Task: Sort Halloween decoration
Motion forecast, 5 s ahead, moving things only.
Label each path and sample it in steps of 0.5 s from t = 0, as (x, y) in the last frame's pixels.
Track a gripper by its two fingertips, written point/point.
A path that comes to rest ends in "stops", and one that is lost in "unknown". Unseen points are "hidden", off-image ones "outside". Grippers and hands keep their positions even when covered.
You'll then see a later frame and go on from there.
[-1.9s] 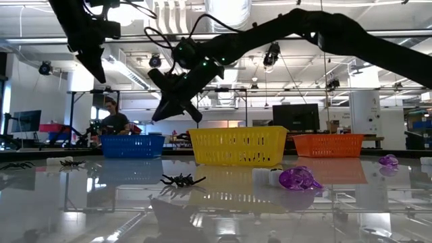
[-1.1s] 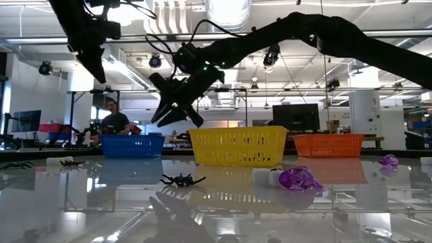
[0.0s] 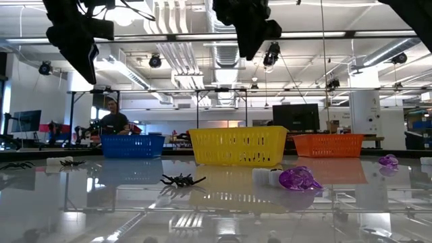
robot's left gripper: (94, 84)/(92, 83) (94, 85)/(92, 83) (104, 90)/(106, 86) (118, 86)/(121, 81) (127, 100)/(133, 96) (117, 107)/(121, 103) (101, 107)/(103, 103) (97, 113)/(98, 110) (101, 120)/(101, 118) (82, 138)/(79, 137) (65, 160)/(58, 159)
robot's right gripper: (245, 58)/(250, 61) (254, 78)/(258, 80) (256, 70)/(258, 72) (272, 32)/(274, 34) (290, 24)/(292, 27) (314, 45)/(315, 46) (320, 52)/(321, 53) (317, 52)/(318, 53) (313, 52)/(315, 53) stops

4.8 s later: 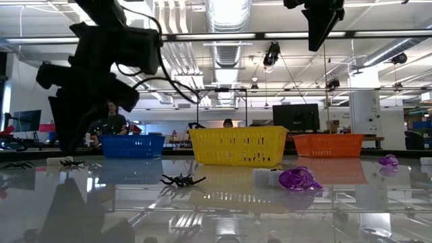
black toy spider: (71, 163) (75, 162) (80, 161) (103, 140) (127, 119) (171, 104) (187, 109) (205, 107) (212, 105) hidden hidden
robot's left gripper: (69, 152)/(64, 151) (71, 166)/(65, 166) (72, 167)/(70, 167) (80, 154)/(80, 154) (118, 125)/(118, 125) (171, 107)/(171, 107) (187, 116)/(187, 116) (205, 111)/(205, 111) (211, 110)/(211, 110) (216, 115)/(216, 114) (196, 102)/(193, 99)
robot's right gripper: (312, 52)/(314, 53) (312, 52)/(314, 53) (311, 52)/(313, 52) (311, 52)/(313, 52) (311, 52)/(313, 52) (310, 52)/(313, 52) (308, 51)/(313, 52) (305, 51)/(310, 52) stops

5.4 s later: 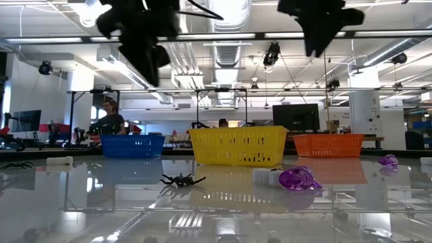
purple skull ring: (387, 161) (387, 161) (387, 161) (387, 161) (387, 161) (387, 161) (389, 161) (375, 153) (361, 145) (338, 130) (275, 94)
robot's left gripper: (155, 85)/(152, 83) (123, 59)/(119, 56) (105, 61)/(101, 59) (91, 80)/(86, 78) (92, 71)/(88, 69) (94, 70)/(90, 67) (97, 69)/(94, 66) (101, 67)/(97, 64) (102, 66)/(99, 63) (101, 67)/(98, 64) (95, 69)/(92, 67)
robot's right gripper: (311, 58)/(318, 59) (341, 87)/(350, 86) (344, 91)/(354, 92) (358, 113)/(360, 113) (383, 139)/(385, 139) (385, 151)/(385, 151) (392, 160)/(393, 160) (396, 170)/(398, 170) (389, 165)/(389, 165) (340, 133)/(341, 133) (276, 94)/(276, 94)

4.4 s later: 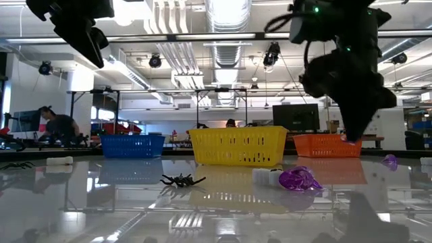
purple skull ring: (350, 139) (288, 94) (226, 96) (194, 105) (171, 108) (161, 115) (156, 118) (151, 122) (146, 117) stops
robot's left gripper: (101, 67)/(98, 64) (95, 69)/(92, 67) (96, 69)/(93, 67) (99, 65)/(96, 63) (100, 62)/(97, 61) (100, 62)/(98, 60) (101, 62)/(99, 61) (101, 62)/(99, 61) (101, 62)/(100, 61) (102, 57)/(101, 56) (104, 53)/(103, 51)
robot's right gripper: (354, 141)/(354, 141) (288, 97)/(288, 97) (226, 99)/(226, 99) (193, 106)/(194, 106) (170, 108)/(170, 109) (160, 115)/(161, 115) (153, 126)/(154, 126) (149, 123)/(150, 123) (147, 120)/(148, 120) (146, 118)/(147, 118) (146, 116)/(146, 116)

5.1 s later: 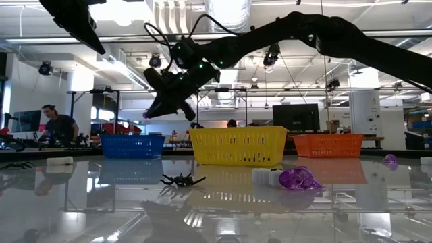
robot's right gripper: (146, 115)/(147, 115) (146, 115)/(147, 115) (146, 115)/(147, 115) (149, 115)/(149, 115) (149, 115)/(149, 115) (149, 115)/(149, 115) (149, 115)/(149, 115) (148, 114)/(149, 115) (148, 113)/(148, 113) (141, 105)/(142, 105) (138, 102)/(139, 103)

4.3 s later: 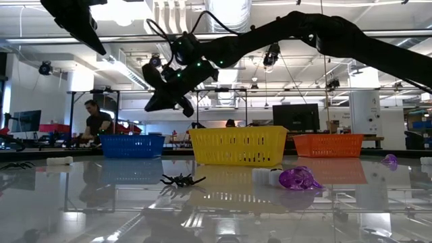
robot's left gripper: (105, 54)/(104, 53) (107, 60)/(106, 58) (107, 60)/(107, 59) (107, 60)/(107, 59) (97, 65)/(96, 64) (96, 64)/(94, 63) stops
robot's right gripper: (145, 108)/(145, 108) (139, 103)/(139, 103) (139, 106)/(139, 106) (134, 90)/(134, 91) (129, 61)/(129, 61) (112, 41)/(115, 56) (174, 89)/(176, 102) (176, 94)/(175, 103) (163, 82)/(168, 94) (153, 119)/(167, 128) (178, 151)/(195, 154)

